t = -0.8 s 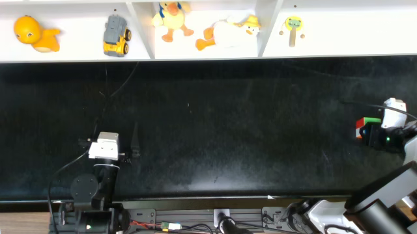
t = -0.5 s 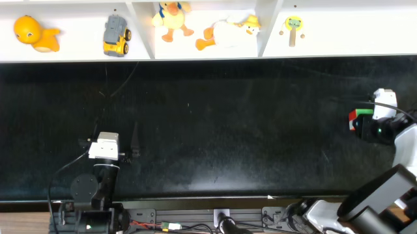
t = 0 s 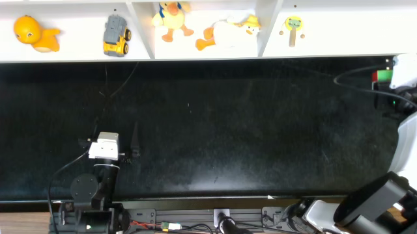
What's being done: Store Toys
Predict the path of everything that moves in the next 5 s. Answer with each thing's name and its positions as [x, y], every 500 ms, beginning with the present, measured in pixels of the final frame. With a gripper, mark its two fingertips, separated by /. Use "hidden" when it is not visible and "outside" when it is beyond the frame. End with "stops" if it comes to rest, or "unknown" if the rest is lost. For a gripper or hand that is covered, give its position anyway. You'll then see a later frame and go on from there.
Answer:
multicolored puzzle cube: [386, 83] [373, 46] [363, 39] [352, 31] stops
robot's right gripper: [377, 86]/[395, 83] [364, 50]/[382, 47] [350, 36]/[366, 33] [341, 37]/[374, 32] [338, 46]/[371, 42] [329, 73]/[365, 67] [284, 72]/[321, 63] [286, 107]/[324, 103] [287, 117]/[324, 114] stops

